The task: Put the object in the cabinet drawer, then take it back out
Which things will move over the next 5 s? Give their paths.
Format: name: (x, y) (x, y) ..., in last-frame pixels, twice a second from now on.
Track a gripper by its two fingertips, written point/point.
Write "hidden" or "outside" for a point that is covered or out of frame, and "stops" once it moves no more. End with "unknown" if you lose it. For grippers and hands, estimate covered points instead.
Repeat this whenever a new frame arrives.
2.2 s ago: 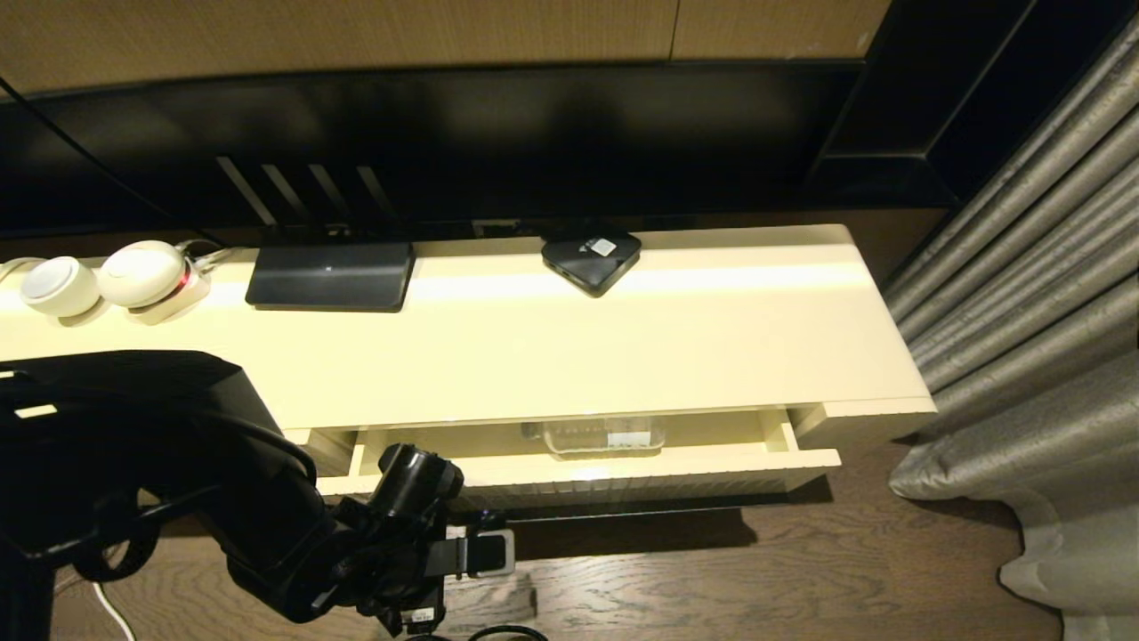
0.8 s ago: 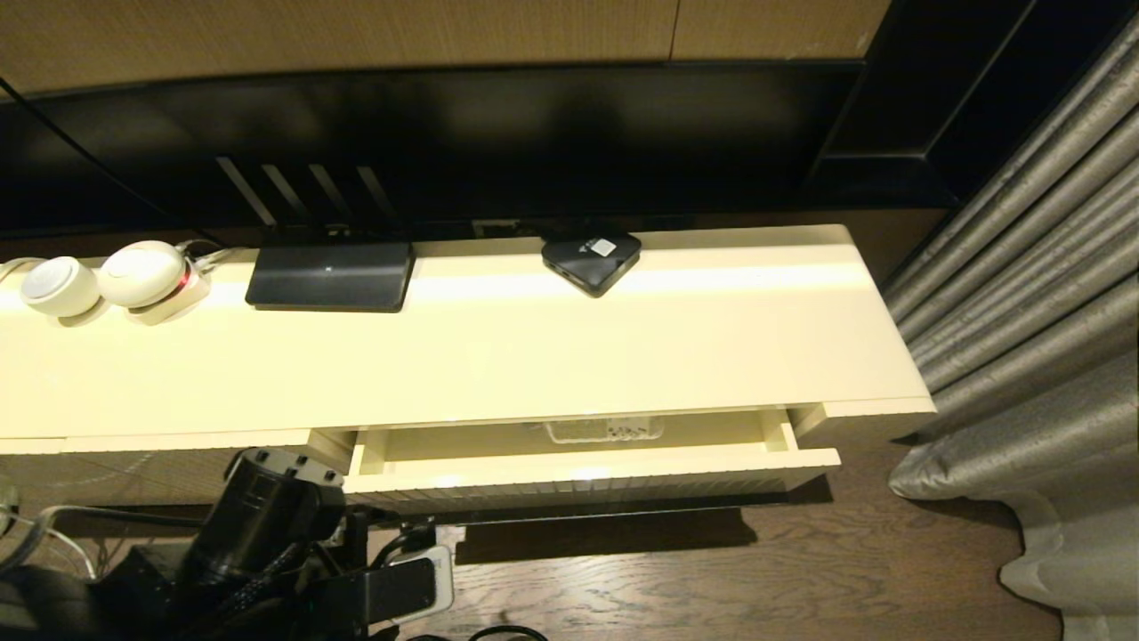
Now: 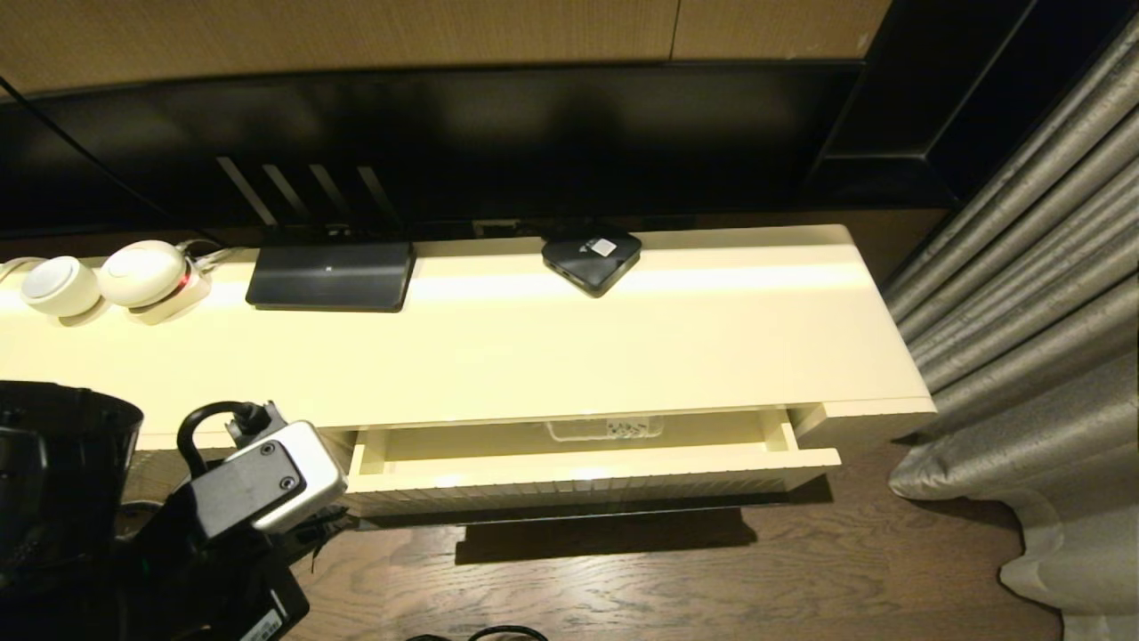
cream cabinet drawer: (575, 458) (575, 458) (575, 458) (575, 458) (575, 458) (575, 458) (575, 460) (575, 463) (575, 466) (575, 477) (575, 485)
clear plastic water bottle: (598, 426) (598, 426) (598, 426) (598, 426) (598, 426) (598, 426) (598, 428) (598, 432) (598, 436) (599, 452) (601, 471)
robot's left gripper: (338, 491)/(339, 493) (397, 446)/(398, 447) (467, 433)/(468, 434) (480, 436)/(481, 436) (485, 428)/(487, 428) (490, 423)/(491, 423) (490, 421)/(492, 420) (490, 429)/(492, 429) (505, 448)/(507, 448) (505, 479)/(507, 479) (510, 503)/(512, 503)

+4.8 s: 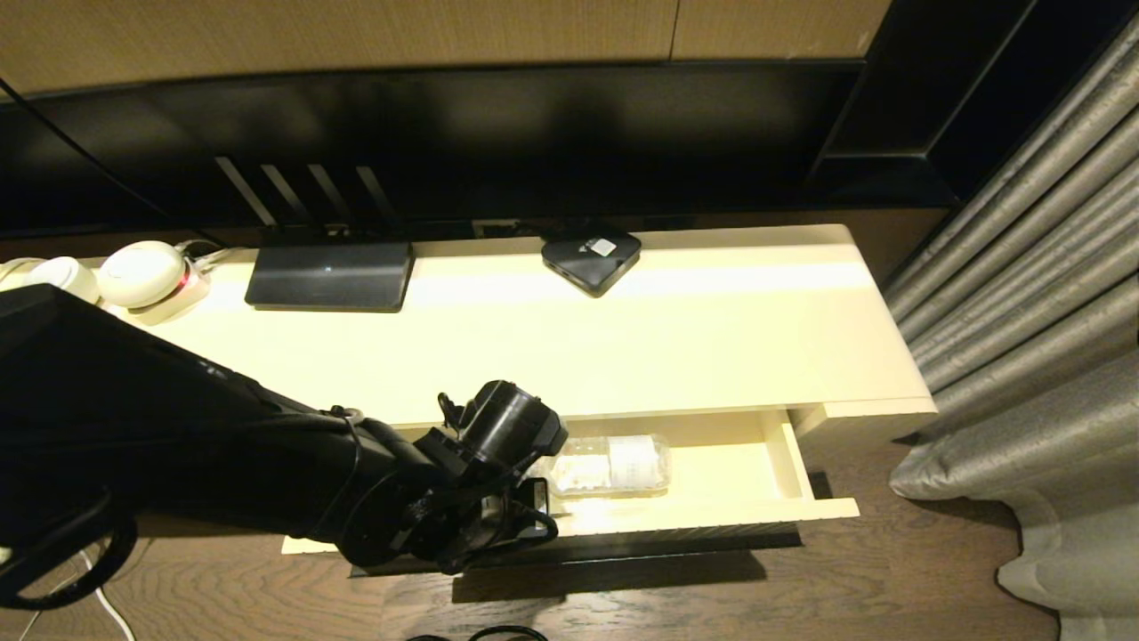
cream cabinet drawer: (575, 481) (575, 491) (575, 497) stops
clear plastic water bottle: (600, 465) (603, 480) (603, 483) (606, 491) stops
robot's left gripper: (508, 492)/(509, 492) (514, 528)/(516, 528) (515, 552)/(517, 552) (509, 560)/(511, 561) (513, 539)/(514, 539) (520, 513)/(521, 513) (532, 483)/(533, 483) (544, 491)/(546, 491) (547, 509)/(549, 508) (542, 523)/(544, 522) (543, 540)/(544, 540)

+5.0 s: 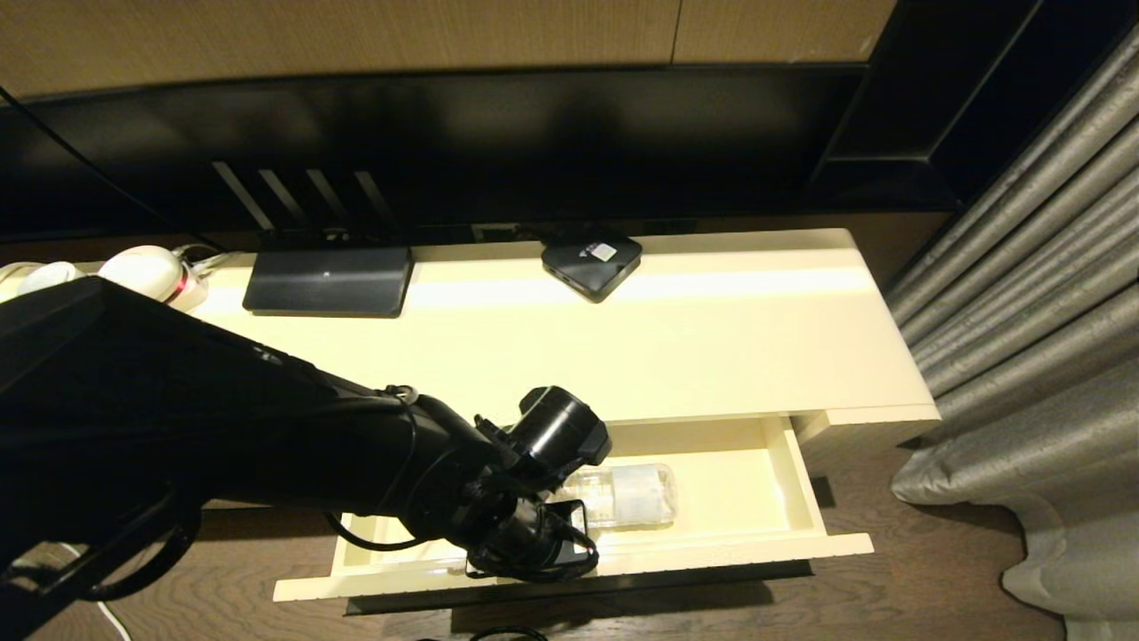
robot's left gripper: (543, 540)/(544, 540) (543, 555)/(545, 554) (542, 561)/(544, 561) (544, 531)/(546, 530) (533, 487)/(535, 487) (526, 464)/(527, 464) (500, 484)/(501, 486) (496, 516)/(496, 518) (505, 481)/(505, 483) (521, 465)/(521, 467) (546, 460)/(546, 461)

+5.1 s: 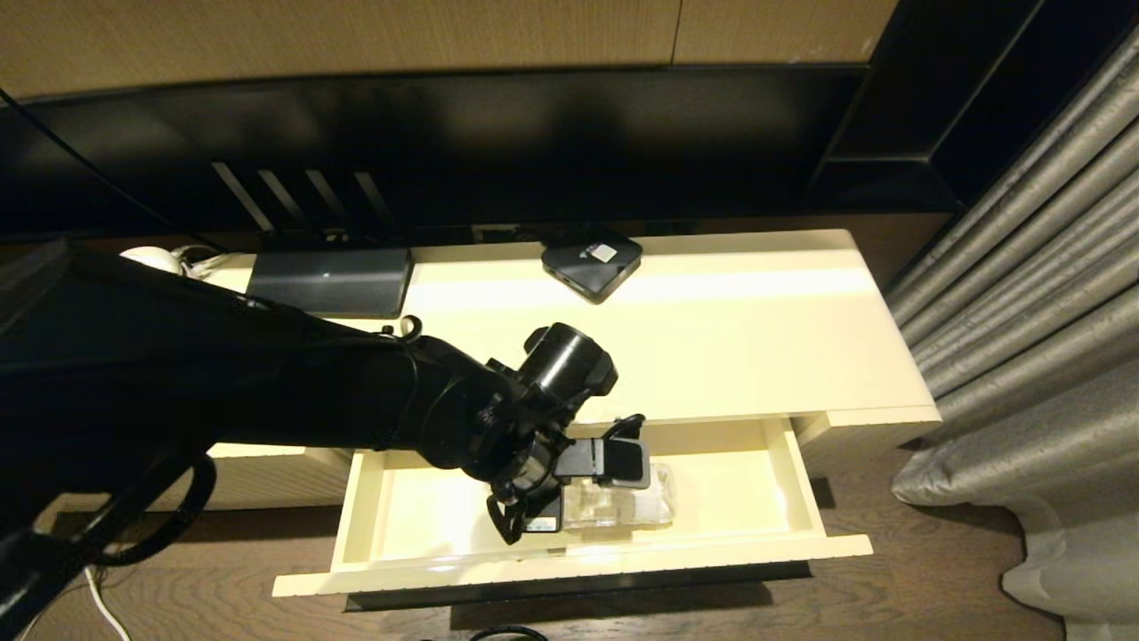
robot's left gripper: (548, 460)/(548, 462) (558, 462)/(558, 464) (563, 456)/(563, 472) (563, 432)/(566, 494) (566, 423)/(570, 501) (567, 424)/(571, 509) (570, 423)/(575, 509) (576, 422)/(581, 507) (579, 426)/(584, 511) stops

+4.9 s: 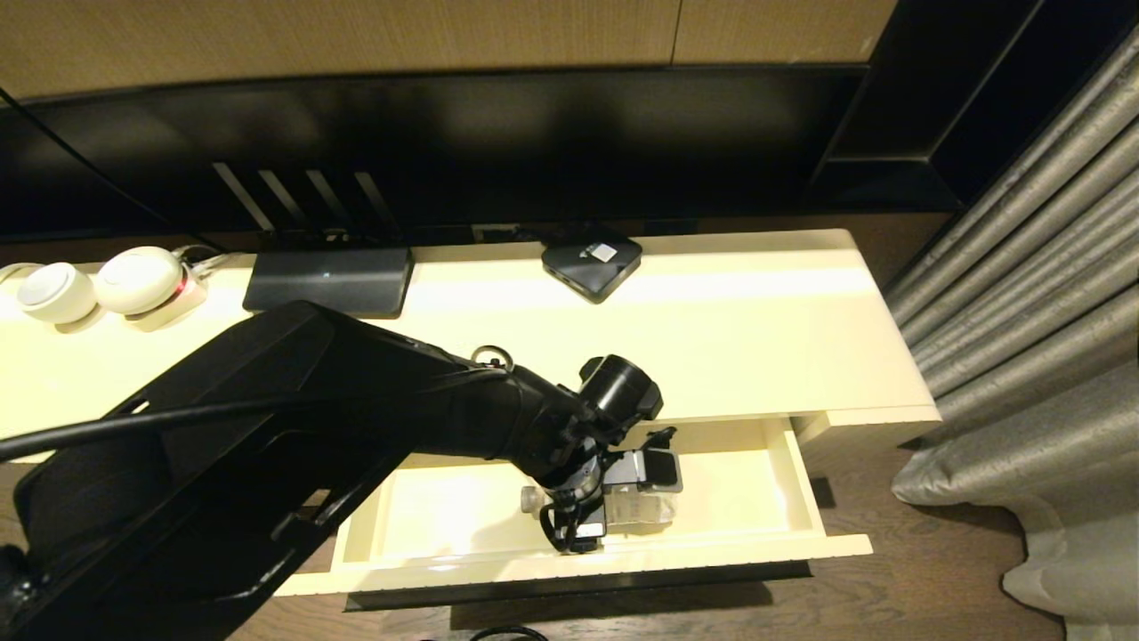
clear plastic water bottle: (603, 497) (603, 498) (603, 499) (603, 499) (603, 500) (603, 501) (604, 502) (605, 499) (602, 489) (598, 473) (587, 450)
robot's left gripper: (580, 431)/(584, 516) (582, 433)/(586, 517) (584, 434)/(588, 517) (584, 436)/(589, 519) (584, 439)/(589, 521) (587, 438)/(592, 519) (588, 454)/(591, 507) (589, 458)/(591, 498) (587, 446)/(590, 487) (581, 429)/(584, 472) (568, 416)/(570, 463)

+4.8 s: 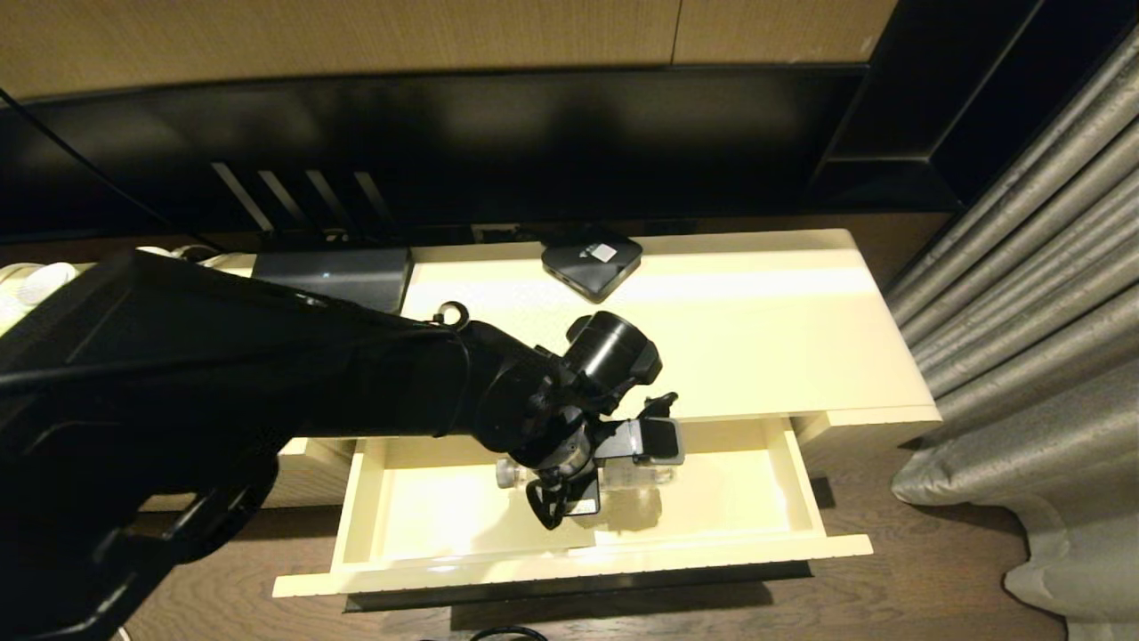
clear plastic water bottle: (596, 463) (574, 430) (551, 396) (530, 364) (524, 349) (519, 334) (515, 323) (513, 315) stops
robot's left gripper: (574, 421)/(577, 466) (549, 410)/(549, 461) (506, 365)/(508, 415) (509, 314)/(517, 356) (501, 294)/(510, 333) (494, 283)/(504, 326) (491, 252)/(505, 319) (481, 227)/(502, 305) (468, 191)/(493, 280) (442, 209)/(455, 265) (395, 362)/(396, 365)

